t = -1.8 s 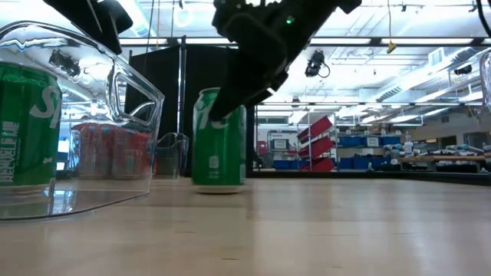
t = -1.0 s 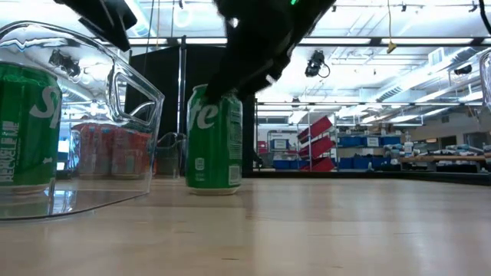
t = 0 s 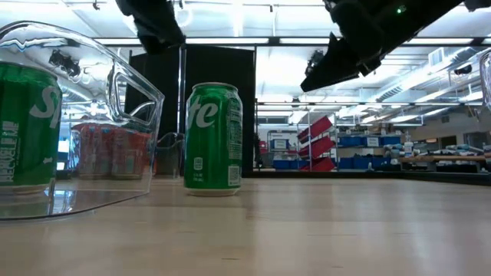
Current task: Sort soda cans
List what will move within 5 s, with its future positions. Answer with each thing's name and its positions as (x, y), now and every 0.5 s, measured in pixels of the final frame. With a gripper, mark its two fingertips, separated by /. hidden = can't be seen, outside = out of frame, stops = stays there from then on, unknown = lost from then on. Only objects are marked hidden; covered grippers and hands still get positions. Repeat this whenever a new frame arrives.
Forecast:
green Sprite can: (213, 140) (213, 140) (214, 139) (214, 138) (208, 90) (146, 11) (42, 0) hidden hidden hidden hidden
clear plastic bin: (65, 126) (65, 126) (65, 126) (65, 126) (65, 126) (65, 126) (64, 126) (59, 126) (55, 125) stops
green Sprite can: (17, 129) (17, 129) (17, 129) (17, 129) (17, 129) (17, 129) (16, 129) (10, 129) (4, 129) stops
robot's left gripper: (183, 41)/(183, 40) (205, 61)/(202, 33) (215, 91)/(211, 59) (220, 126)/(212, 107) (219, 94)/(200, 82) outside outside outside outside outside outside
robot's right gripper: (302, 89)/(303, 90) (302, 89)/(302, 89) (303, 89)/(303, 89) (303, 90)/(303, 90) (304, 90)/(304, 90) (305, 92)/(305, 92) (305, 92)/(305, 92) (305, 92)/(305, 92) (305, 92)/(305, 92) (305, 92)/(305, 92) (294, 84)/(294, 84)

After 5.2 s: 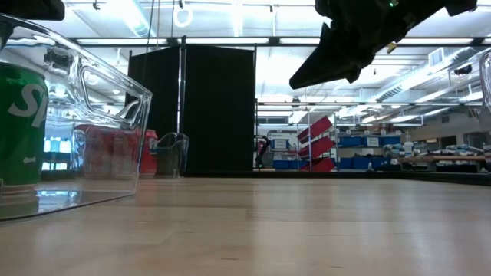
clear plastic bin: (54, 125) (53, 125) (52, 125) (51, 125) (51, 125) (49, 125) (40, 125) stops
green Sprite can: hidden hidden (17, 132) (17, 132) (17, 132) (14, 132) (2, 132) hidden hidden hidden hidden
robot's left gripper: outside outside outside outside outside outside outside outside outside (45, 62)/(45, 62) (54, 79)/(50, 61)
robot's right gripper: (292, 84)/(292, 85) (292, 84)/(292, 85) (292, 84)/(292, 85) (292, 83)/(292, 85) (291, 82)/(293, 85) (291, 82)/(293, 85) (287, 76)/(288, 80) (232, 52)/(232, 53) (168, 48)/(170, 54) (211, 63)/(211, 64) (227, 72)/(227, 73)

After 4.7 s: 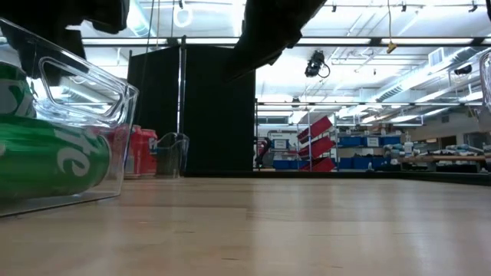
green Sprite can: (35, 158) (39, 159) (39, 159) (35, 159) (31, 159) (31, 159) (33, 159) (49, 159) (74, 159) (99, 159) (128, 159)
clear plastic bin: (41, 125) (41, 125) (41, 125) (42, 125) (43, 125) (44, 124) (44, 124) (51, 127) (63, 130) (74, 134) (84, 136)
green Sprite can: (0, 129) (0, 129) (0, 129) (0, 129) (0, 128) (0, 127) (0, 127) (16, 127) (43, 127) (70, 127) (91, 129)
green Sprite can: hidden hidden hidden hidden hidden hidden hidden hidden hidden (23, 129) (35, 130)
robot's left gripper: (51, 84)/(50, 81) (66, 88)/(63, 57) (75, 119)/(81, 85) (63, 153)/(65, 130) (68, 166)/(55, 152) (79, 131)/(70, 124) (104, 76)/(103, 76) outside outside outside outside
robot's right gripper: (225, 75)/(225, 76) (229, 72)/(229, 74) (231, 73)/(230, 75) (232, 72)/(232, 74) (232, 72)/(232, 74) (234, 74)/(234, 75) (224, 65)/(224, 66) (178, 9)/(178, 9) (114, 46)/(114, 46) (180, 102)/(180, 102) (231, 104)/(231, 104)

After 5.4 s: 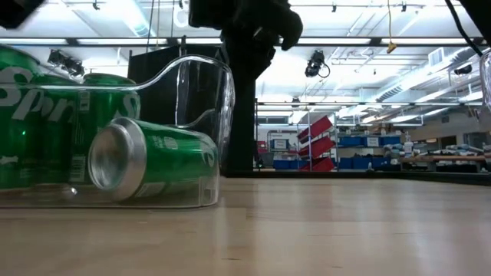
green Sprite can: (152, 159) (152, 159) (152, 159) (152, 159) (153, 159) (168, 160) (179, 160) (185, 153) (193, 161) stops
clear plastic bin: (92, 138) (92, 138) (92, 138) (92, 138) (93, 138) (100, 141) (108, 144) (117, 146) (121, 146) stops
green Sprite can: (107, 131) (107, 131) (107, 131) (110, 131) (111, 131) (116, 134) (124, 137) (130, 140) stops
green Sprite can: (48, 131) (48, 131) (48, 131) (48, 131) (48, 131) (54, 133) (58, 135) hidden hidden hidden hidden
green Sprite can: (0, 120) (0, 120) (0, 120) (0, 120) (0, 120) (7, 122) (25, 124) (54, 127) (62, 128) stops
robot's left gripper: outside (38, 13)/(38, 13) (79, 47)/(79, 47) (98, 74)/(98, 74) (111, 105)/(93, 104) (158, 122)/(125, 129) (174, 131)/(154, 141) (181, 120)/(174, 128) (187, 108)/(187, 108) (189, 132)/(184, 134) (201, 129)/(196, 136)
robot's right gripper: (225, 106)/(225, 106) (210, 109)/(210, 109) (230, 81)/(230, 81) (276, 42)/(276, 42) (309, 60)/(309, 60) (306, 61)/(306, 61) (303, 57)/(303, 57) (302, 57)/(302, 57) (301, 56)/(301, 56) (298, 52)/(297, 52) (297, 52)/(297, 52)

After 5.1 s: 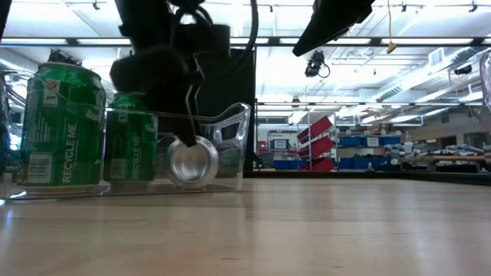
green Sprite can: (193, 161) (187, 161) (182, 160) (180, 161) (180, 163) (183, 162) (198, 162) (191, 162) stops
clear plastic bin: (121, 146) (123, 147) (126, 148) (126, 149) (126, 149) (127, 149) (132, 149) (126, 147) stops
green Sprite can: (62, 128) (80, 132) (99, 136) (108, 137) (110, 137) (107, 137) (93, 134) (84, 132) stops
robot's left gripper: (199, 135)/(194, 142) (198, 120)/(194, 131) (189, 113)/(187, 120) (178, 102)/(178, 103) (171, 105)/(171, 105) (174, 139)/(174, 139) (194, 142)/(194, 142) (187, 129)/(187, 129) (194, 152)/(194, 152) (193, 156)/(193, 156) (195, 151)/(195, 151)
robot's right gripper: (297, 52)/(297, 52) (295, 49)/(295, 50) (296, 47)/(296, 47) (297, 45)/(297, 45) (257, 31)/(257, 31) (256, 37)/(256, 37) (275, 29)/(275, 29) (280, 18)/(280, 18) (272, 20)/(272, 20) (223, 88)/(223, 88) (215, 121)/(215, 121)

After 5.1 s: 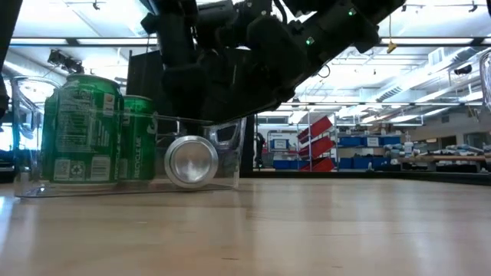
green Sprite can: (192, 162) (193, 162) (193, 162) (189, 160) (162, 152) (136, 143) (122, 148) (116, 161) stops
clear plastic bin: (127, 147) (127, 147) (127, 147) (125, 147) (111, 147) (97, 147) (84, 147) (74, 147) stops
green Sprite can: (133, 142) (131, 142) (130, 141) (127, 141) (118, 141) (110, 141) (100, 141) (91, 140) stops
green Sprite can: (71, 139) (71, 139) (71, 139) (71, 139) hidden hidden (41, 138) (31, 138) stops
green Sprite can: (87, 133) (87, 133) (87, 133) (83, 132) (61, 131) (39, 130) (19, 130) (4, 130) stops
robot's left gripper: (199, 145)/(199, 145) (173, 143)/(173, 143) (178, 157)/(178, 157) (186, 144)/(186, 144) (192, 118)/(192, 118) (183, 104)/(182, 104) (146, 96)/(146, 96) (98, 70)/(98, 70) (173, 84)/(173, 84) (182, 134)/(182, 134) (172, 154)/(172, 154)
robot's right gripper: (216, 122)/(216, 122) (218, 126)/(218, 126) (218, 126)/(218, 126) (218, 126)/(218, 126) (218, 126)/(218, 126) (224, 132)/(224, 132) (224, 132)/(224, 132) (220, 128)/(220, 128) (203, 105)/(203, 105) (190, 125)/(190, 125) (189, 124)/(189, 124)

